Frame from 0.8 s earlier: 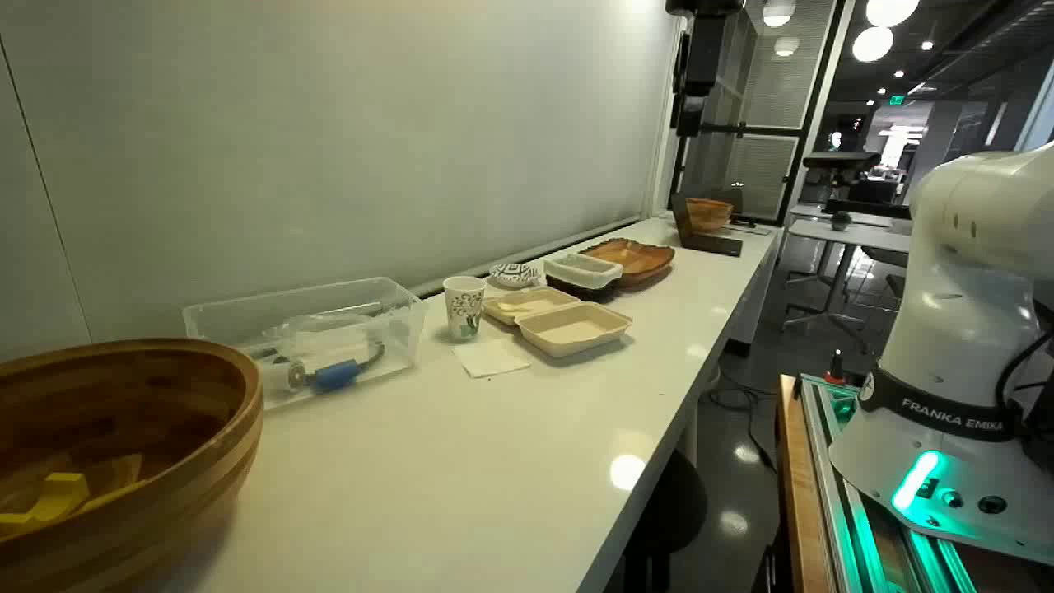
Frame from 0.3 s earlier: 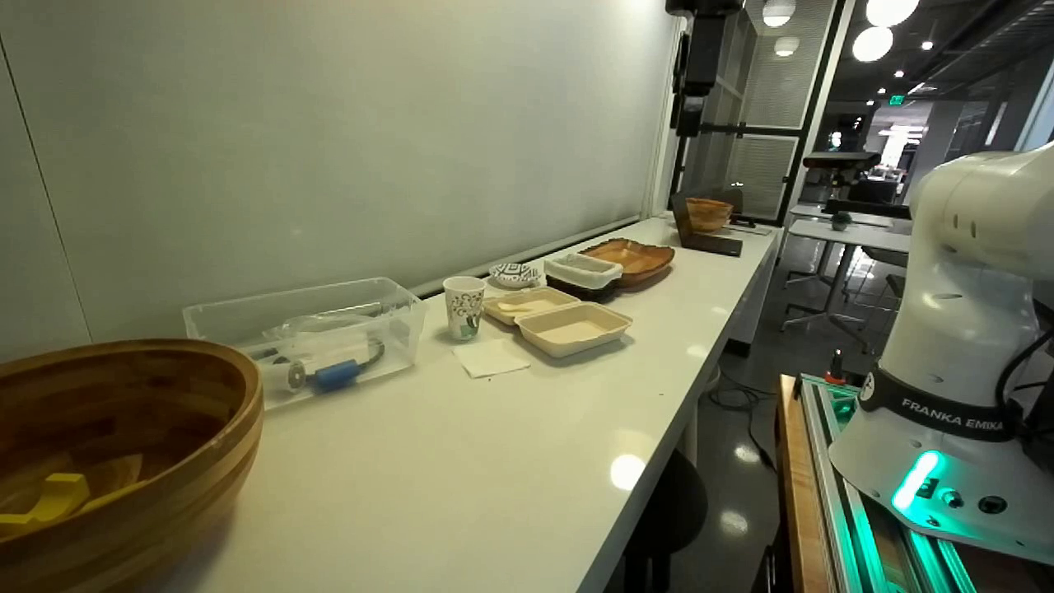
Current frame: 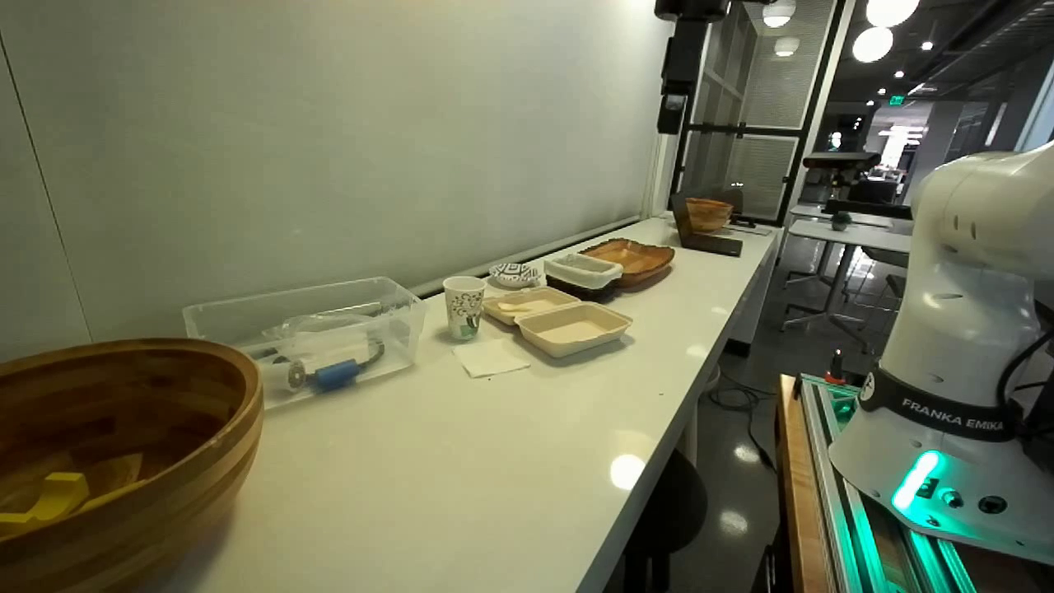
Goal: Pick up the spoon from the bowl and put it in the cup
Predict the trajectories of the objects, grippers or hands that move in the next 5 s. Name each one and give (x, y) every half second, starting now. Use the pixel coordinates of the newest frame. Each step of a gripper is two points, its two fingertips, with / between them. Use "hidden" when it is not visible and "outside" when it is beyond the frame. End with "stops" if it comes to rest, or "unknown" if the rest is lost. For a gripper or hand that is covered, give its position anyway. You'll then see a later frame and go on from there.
white plastic spoon: (525, 305) (525, 305) (525, 305) (525, 305) (525, 305) (525, 305) (525, 305) (525, 305) (514, 293) (500, 279) (479, 268)
gripper: (662, 130)/(664, 135) (606, 161)/(602, 161) (580, 200)/(573, 206) (577, 196)/(571, 204) (573, 226)/(575, 236) (564, 250)/(570, 263) (548, 276)/(553, 287) (535, 298)/(537, 304) (525, 305)/(525, 310) (504, 283)/(503, 285) (469, 237)/(468, 239)

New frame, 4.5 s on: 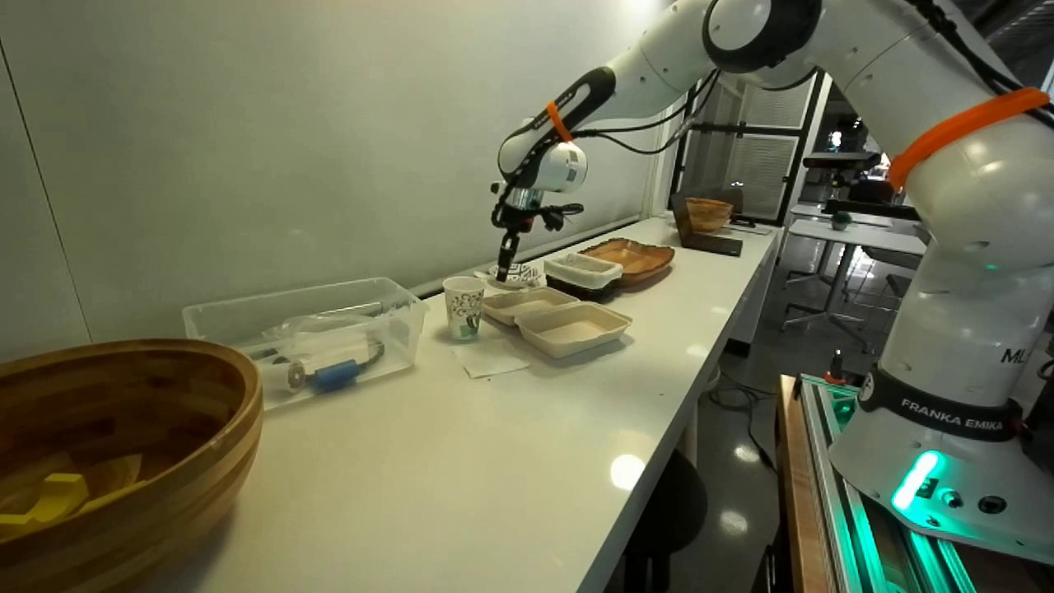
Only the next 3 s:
white plastic spoon: (499, 278) (477, 267) (456, 256) (444, 254) (451, 271) (456, 288) (458, 298)
gripper: (501, 279)/(501, 280) (467, 237)/(466, 239) (444, 245)/(443, 246) (444, 252)/(443, 253) (447, 268)/(446, 269) (458, 280)/(456, 285) (479, 231)/(471, 236)

